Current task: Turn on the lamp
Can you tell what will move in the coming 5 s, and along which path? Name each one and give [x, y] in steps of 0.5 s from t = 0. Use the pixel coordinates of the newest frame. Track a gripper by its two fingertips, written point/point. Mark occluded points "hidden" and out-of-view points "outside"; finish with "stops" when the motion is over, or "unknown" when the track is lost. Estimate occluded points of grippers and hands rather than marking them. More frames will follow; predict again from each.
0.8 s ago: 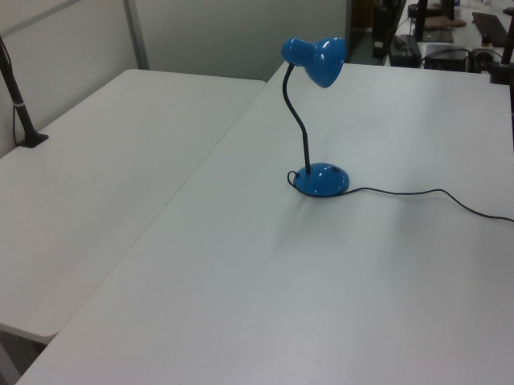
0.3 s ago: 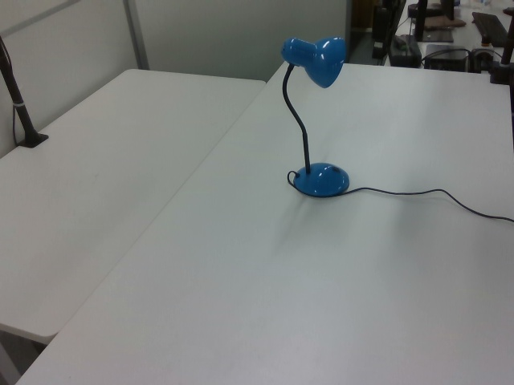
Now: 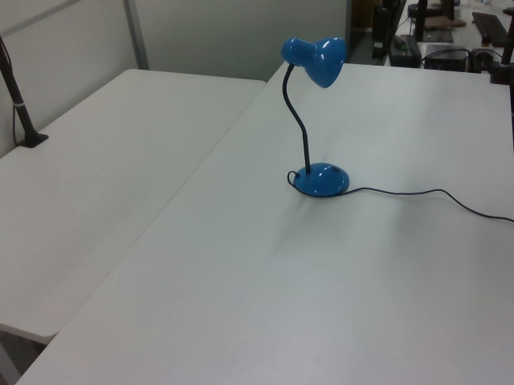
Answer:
gripper: [386, 46]/[378, 58] [392, 51]/[394, 66] [397, 97]/[402, 108] [376, 134]/[376, 134] [357, 145]/[357, 146] [346, 156]/[346, 157] [342, 165]/[342, 165] [336, 168]/[336, 168] [333, 168]/[333, 169] [367, 162]/[367, 162] [407, 106]/[407, 110]

